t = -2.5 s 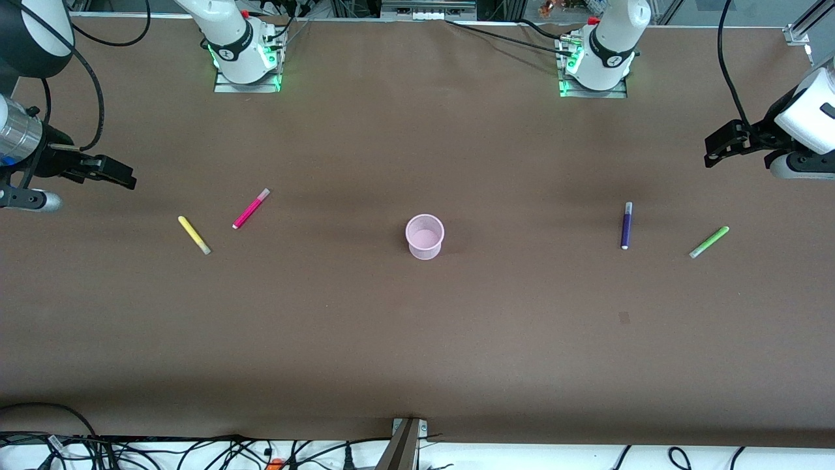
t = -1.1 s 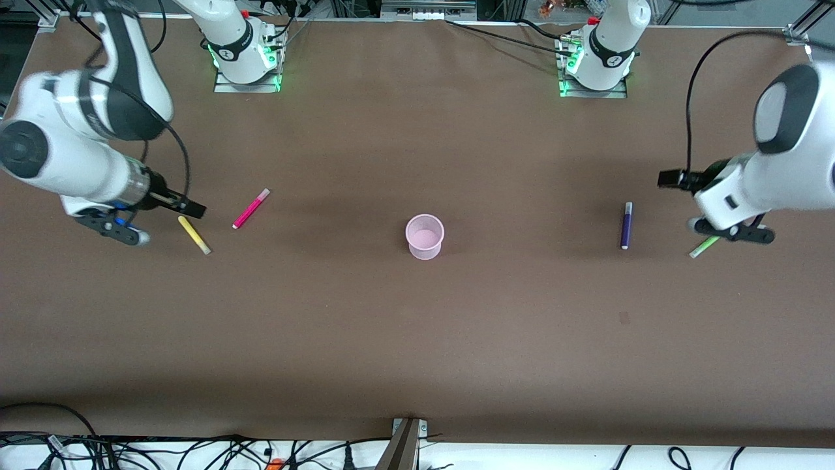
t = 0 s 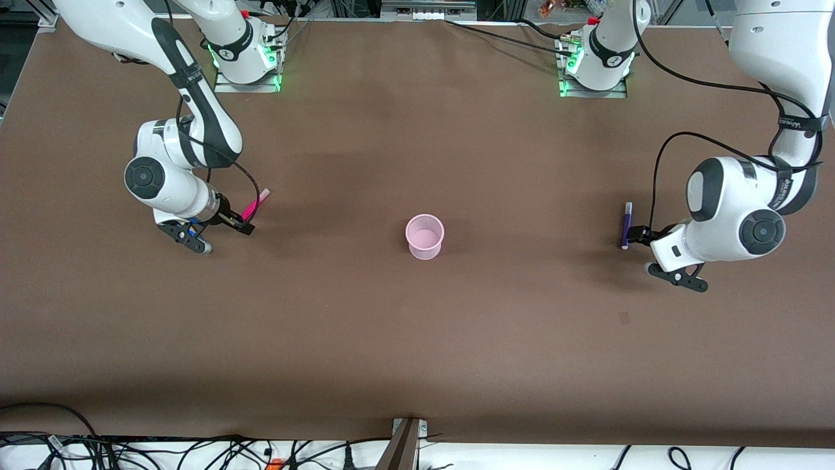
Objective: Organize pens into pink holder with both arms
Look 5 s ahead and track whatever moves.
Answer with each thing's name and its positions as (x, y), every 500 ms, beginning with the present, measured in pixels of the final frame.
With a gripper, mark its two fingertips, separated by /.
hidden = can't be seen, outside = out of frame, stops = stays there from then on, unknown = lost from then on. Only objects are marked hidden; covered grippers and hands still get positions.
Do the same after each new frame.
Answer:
pink pen: (250, 209) (250, 209) (250, 209) (246, 207) (257, 195) (301, 202) (342, 216) (382, 233) (405, 237) stops
purple pen: (626, 226) (626, 226) (626, 226) (626, 226) (627, 226) (628, 226) (639, 224) (653, 220) (668, 215) (658, 205) (637, 203)
robot's left gripper: (630, 239)/(664, 251) (616, 239)/(649, 251) (610, 236)/(641, 248) (611, 237)/(638, 247) (619, 241)/(627, 244) (620, 241)/(626, 244) (626, 243)/(632, 245) (642, 237)/(649, 240) (657, 233)/(663, 236) (647, 222)/(654, 225) (626, 218)/(630, 223)
robot's right gripper: (226, 214)/(249, 229) (229, 213)/(251, 228) (236, 218)/(249, 226) (233, 224)/(238, 227) (234, 208)/(240, 212) (279, 209)/(283, 215) (340, 233)/(344, 239) (371, 245)/(375, 250) (389, 238)/(393, 243) stops

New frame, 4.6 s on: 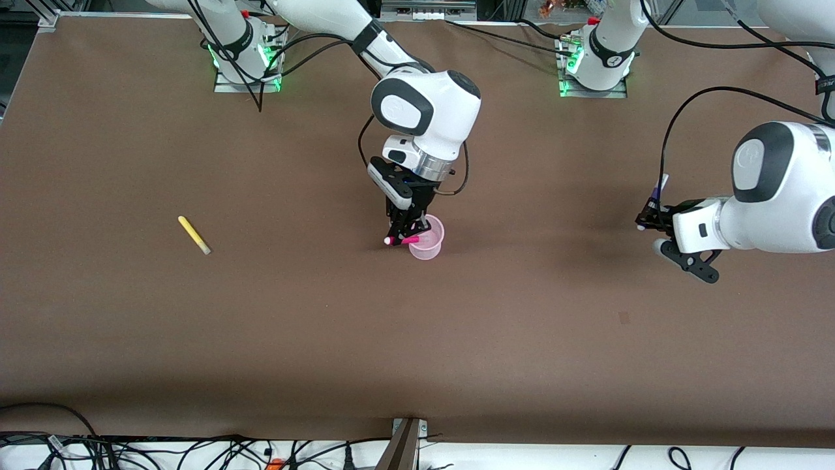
purple pen: (654, 202) (631, 203) (605, 206) (578, 210) (540, 215) (486, 220) (437, 222) (423, 225) (421, 229) stops
robot's left gripper: (638, 218)/(644, 222) (618, 217)/(622, 223) (591, 215)/(593, 222) (573, 210)/(573, 218) (535, 212)/(534, 221) (479, 215)/(478, 224) (426, 216)/(425, 224) (412, 213)/(412, 220) (410, 209)/(411, 229) (421, 202)/(427, 243) (440, 202)/(451, 241)
robot's right gripper: (392, 239)/(396, 244) (395, 233)/(399, 237) (397, 231)/(401, 235) (393, 223)/(408, 240) (346, 214)/(371, 245) (209, 202)/(249, 226) (158, 199)/(204, 200) (140, 202)/(184, 201) (112, 210)/(156, 213) (92, 211)/(134, 215) (89, 207)/(132, 211)

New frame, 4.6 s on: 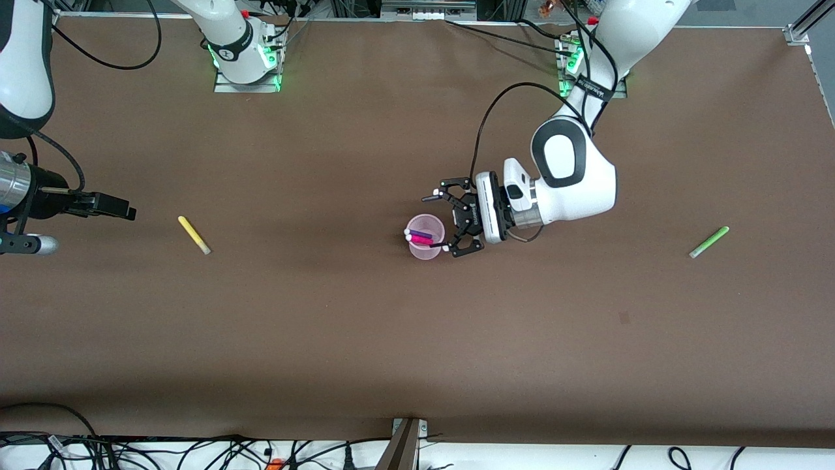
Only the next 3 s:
robot's left gripper: (423, 203)/(431, 244) (445, 201)/(457, 240) (503, 195)/(519, 232) (578, 189)/(608, 219) (630, 174)/(679, 191) (693, 172)/(751, 181) (701, 163)/(757, 167)

